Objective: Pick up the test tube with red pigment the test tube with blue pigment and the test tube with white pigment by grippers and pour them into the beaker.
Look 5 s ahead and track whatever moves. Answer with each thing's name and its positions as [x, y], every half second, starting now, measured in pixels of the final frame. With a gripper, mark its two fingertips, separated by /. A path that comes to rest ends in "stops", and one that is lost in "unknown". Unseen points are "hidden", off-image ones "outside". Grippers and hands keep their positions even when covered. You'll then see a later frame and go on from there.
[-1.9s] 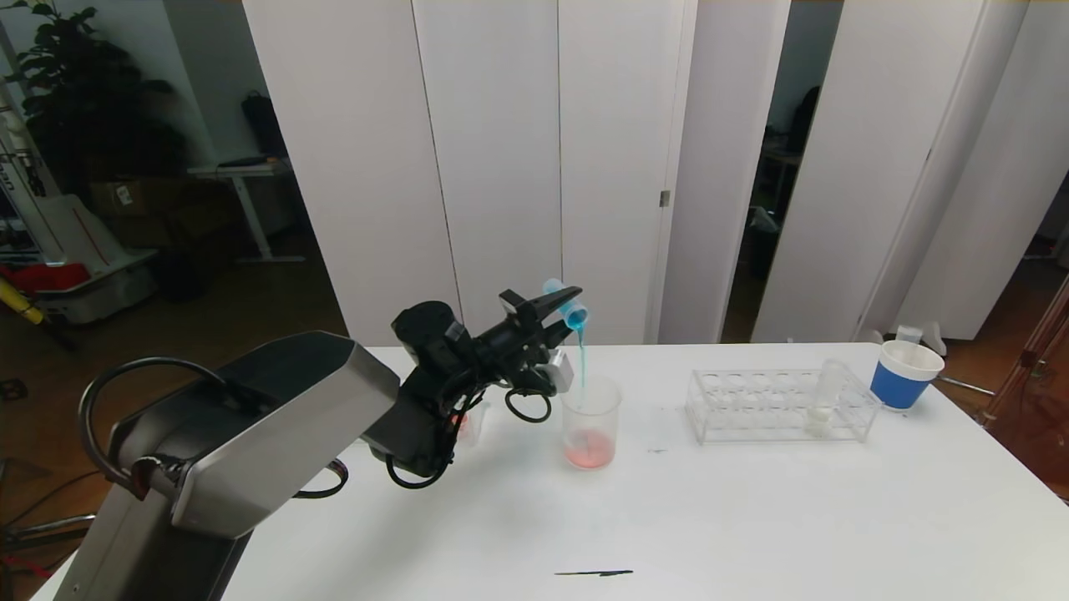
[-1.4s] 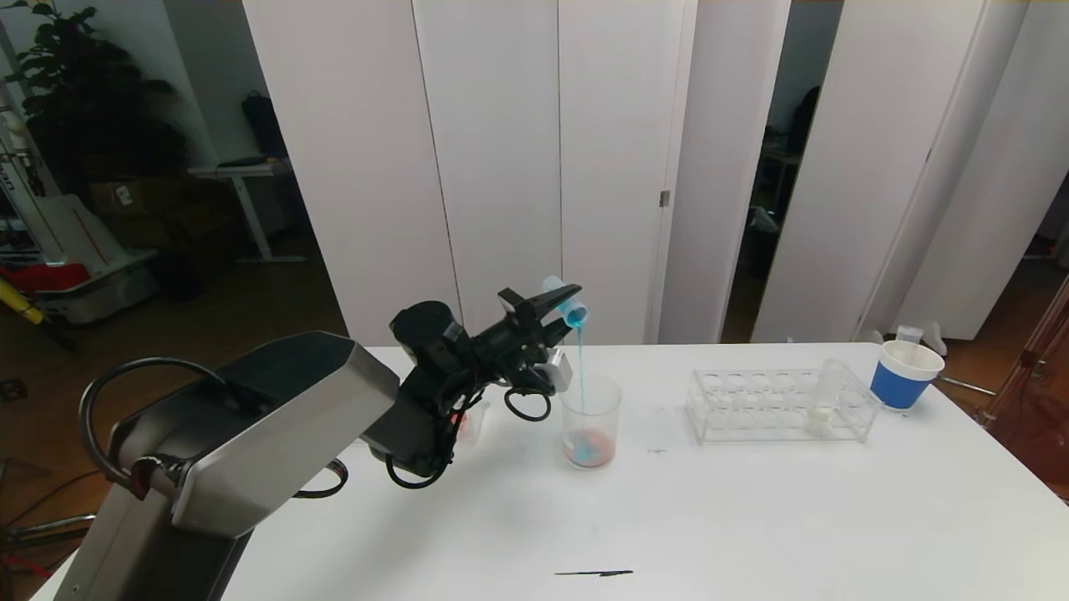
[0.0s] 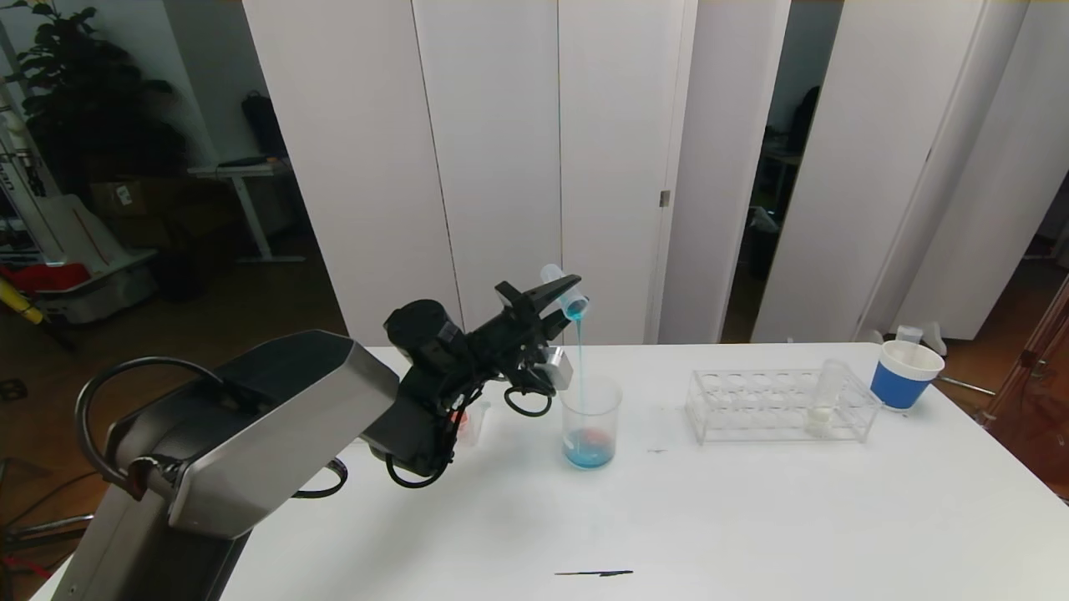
test tube with blue pigment: [565, 292] [565, 292] [565, 290] [562, 285] [548, 278] [471, 265] [354, 266] [216, 238] [178, 244] [226, 303] [252, 338]
robot's left gripper: [578, 277]/[585, 295] [578, 277]/[584, 295] [578, 276]/[584, 294] [580, 260]/[588, 279] [565, 262]/[575, 284] [474, 244]/[494, 257] [352, 235]/[380, 231] [191, 220]/[226, 214] [148, 219]/[180, 211] [220, 287]/[246, 281] [232, 317]/[256, 311]

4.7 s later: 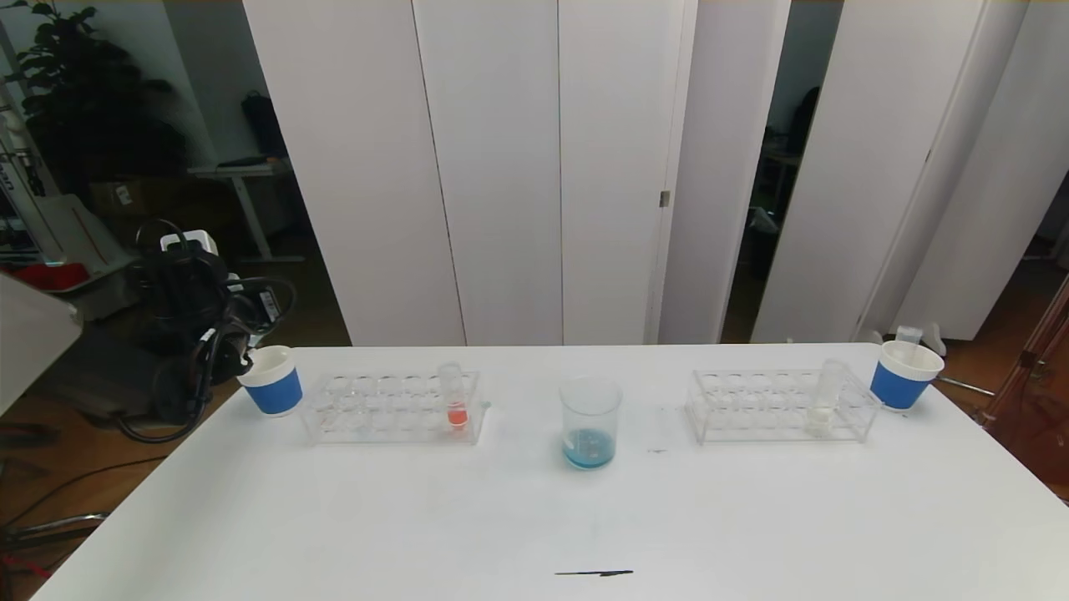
test tube with blue pigment: [241, 319] [258, 346] [262, 357] [265, 365] [271, 374] stops
robot's left gripper: [226, 297]/[252, 292] [240, 323]/[263, 318] [248, 334]/[271, 329] [250, 341]/[272, 336] [223, 345]/[296, 330] [209, 333]/[286, 321] [161, 304]/[254, 293] [36, 303]/[170, 288] outside outside outside

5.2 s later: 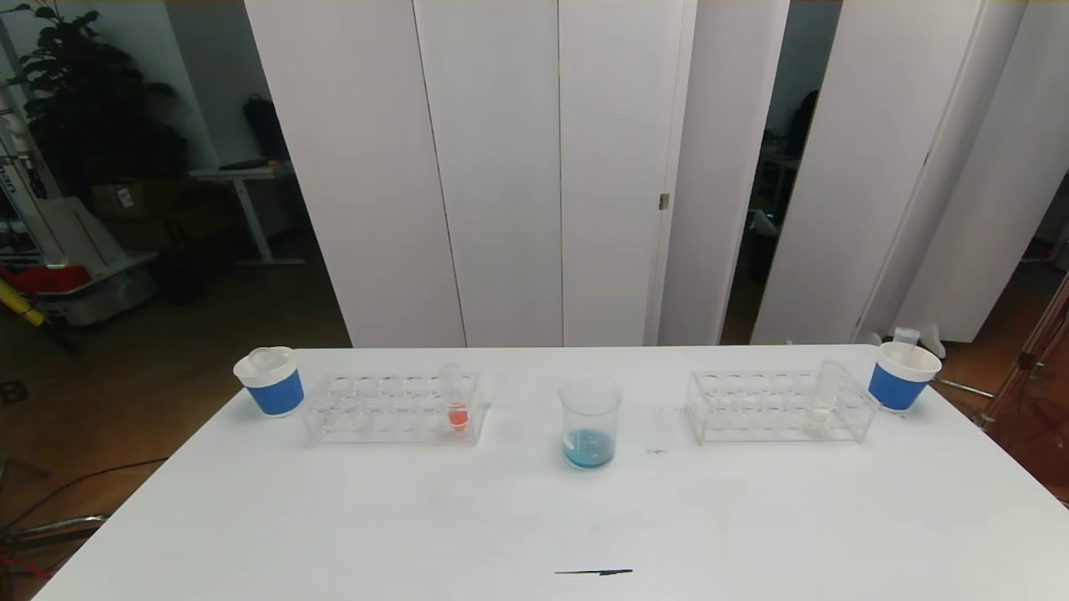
robot's left gripper: outside outside outside outside outside outside outside [80, 307]/[206, 307] [300, 333]/[392, 331] [367, 409]/[450, 414] [394, 413]/[474, 413]

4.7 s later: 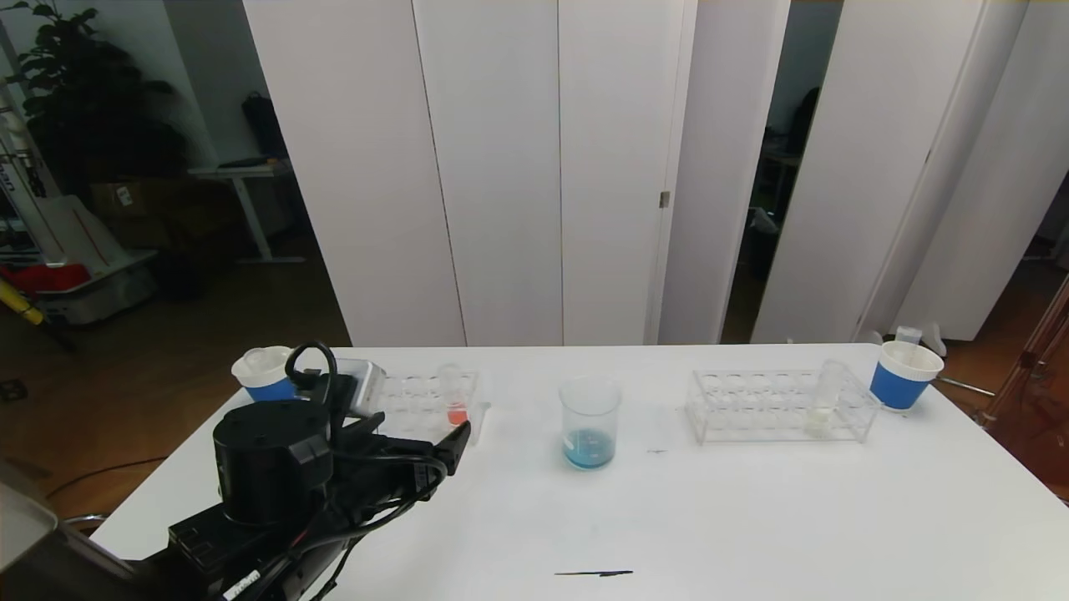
test tube with red pigment: [454, 399] [454, 399] [454, 399] [454, 399] [453, 399] [453, 399] [453, 395] [452, 384] [451, 352] [479, 305] [504, 296]
robot's left gripper: [382, 417]/[464, 423] [397, 404]/[475, 401] [409, 393]/[481, 385] [411, 385]/[470, 376] [432, 383]/[453, 380] [432, 383]/[453, 380] [436, 381]/[457, 379] [437, 368]/[459, 366] [435, 334]/[459, 334] [470, 286]/[495, 291] [499, 270]/[523, 281]

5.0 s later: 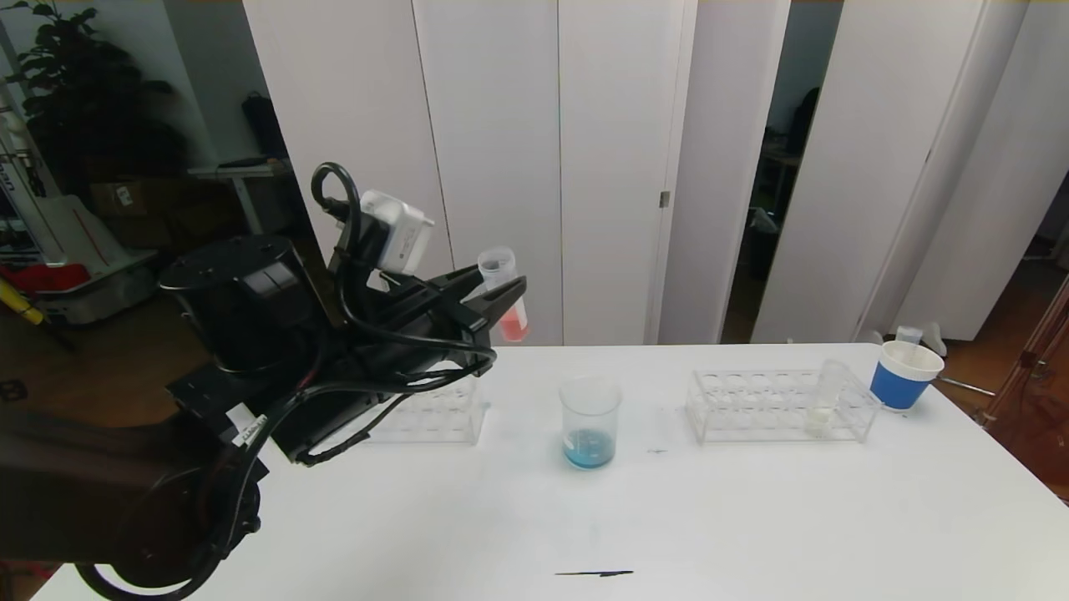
test tube with red pigment: [504, 296] [526, 300] [538, 327] [544, 342] [547, 347] [551, 350] [558, 354] [561, 356] [564, 355] stops
robot's left gripper: [499, 270]/[523, 281] [531, 281]/[550, 300] [549, 313]/[563, 335] [553, 325]/[566, 346] [557, 330]/[567, 352] [561, 337]/[568, 357] [572, 343]/[577, 362] stops

